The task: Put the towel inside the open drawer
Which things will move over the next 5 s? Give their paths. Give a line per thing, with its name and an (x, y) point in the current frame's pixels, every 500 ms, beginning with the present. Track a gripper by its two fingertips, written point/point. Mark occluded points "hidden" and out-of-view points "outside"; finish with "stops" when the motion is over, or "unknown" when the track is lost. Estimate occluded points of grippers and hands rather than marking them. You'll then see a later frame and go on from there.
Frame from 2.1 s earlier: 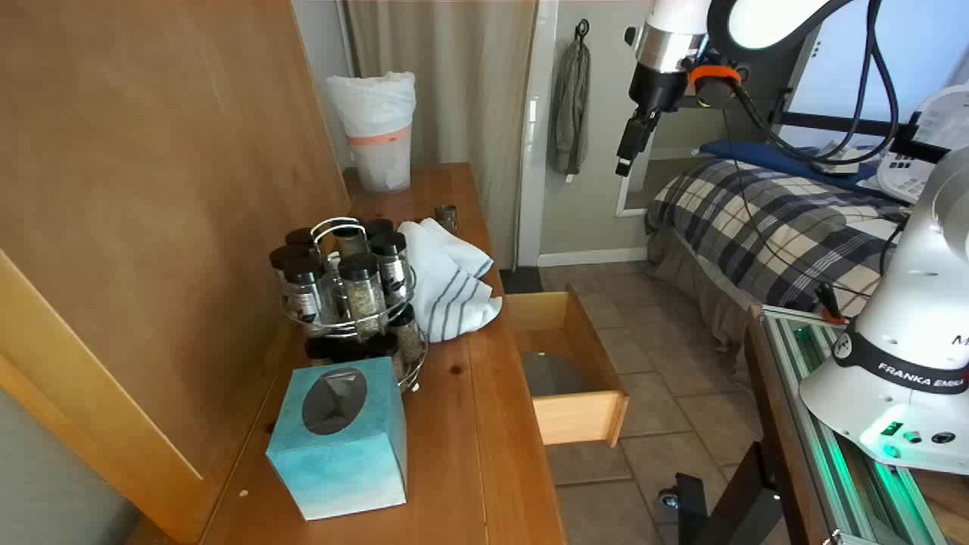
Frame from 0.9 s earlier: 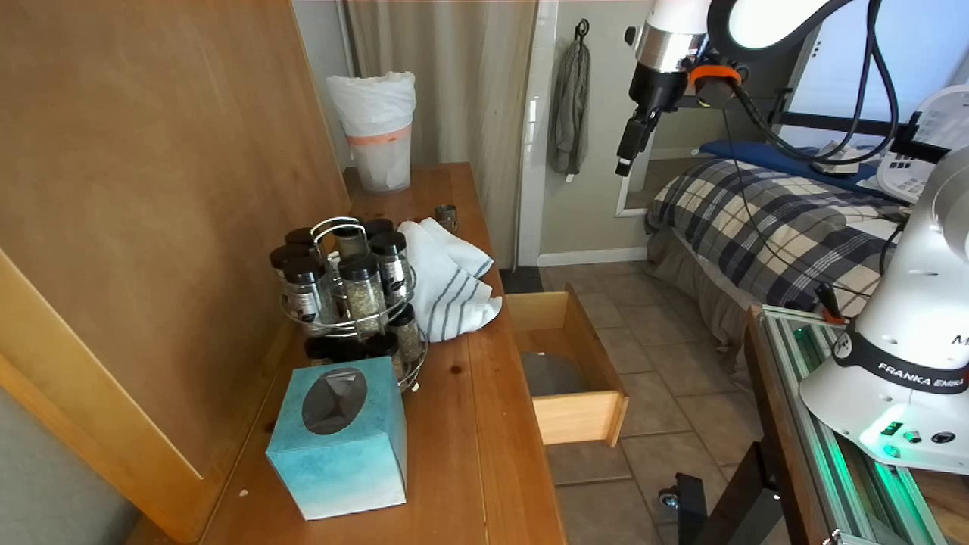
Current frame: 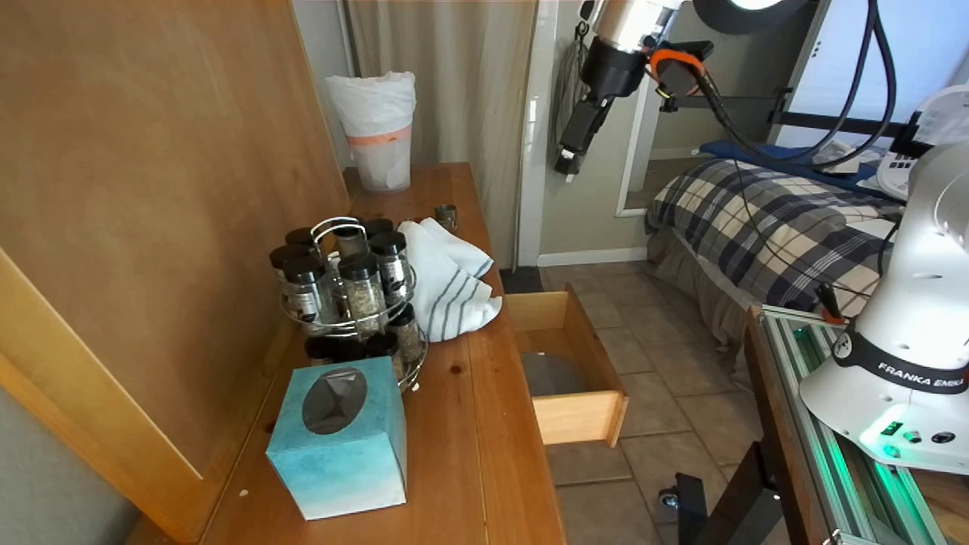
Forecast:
white striped towel: (445, 280) (445, 280) (445, 280) (445, 280) (445, 280) (445, 280) (446, 281) (448, 281) (462, 265) (489, 233) (515, 205)
gripper: (577, 153)/(561, 170) (502, 157)/(487, 176) (447, 187)/(433, 210) (435, 224)/(420, 248) (436, 239)/(421, 263) (431, 235)/(415, 258) (420, 247)/(410, 262) (417, 258)/(415, 260) (446, 225)/(445, 227) (495, 167)/(494, 168) (537, 130)/(535, 131)

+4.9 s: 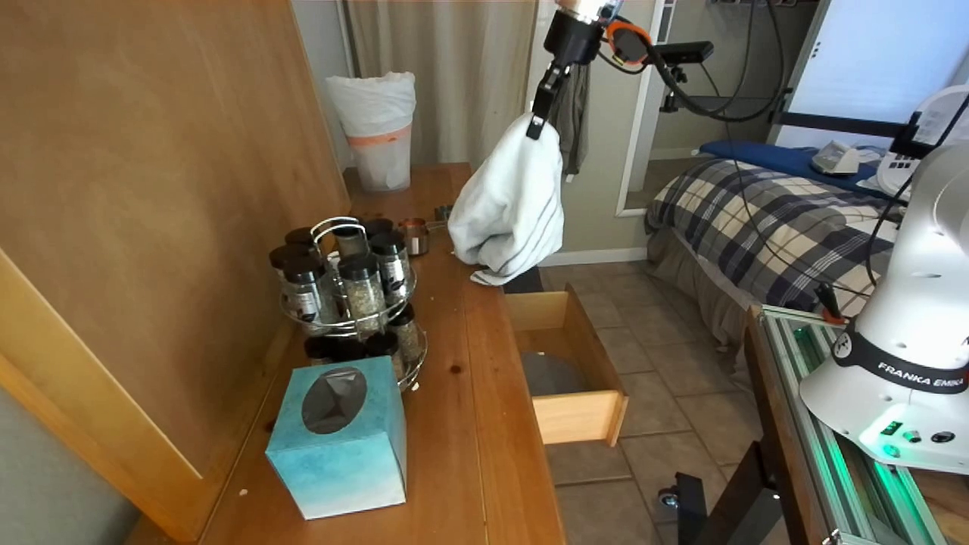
white striped towel: (512, 206) (533, 198) (559, 202) (583, 251) (563, 297) (567, 324) (580, 344) (586, 338) (586, 338) (587, 340) (574, 346)
gripper: (534, 137)/(533, 138) (545, 96)/(544, 97) (585, 103)/(584, 104) (593, 161)/(593, 162) (570, 215)/(568, 217) (582, 270)/(581, 272) (613, 294)/(612, 296) (638, 287)/(637, 289) (645, 290)/(644, 293) (646, 279)/(642, 294) (598, 229)/(586, 258)

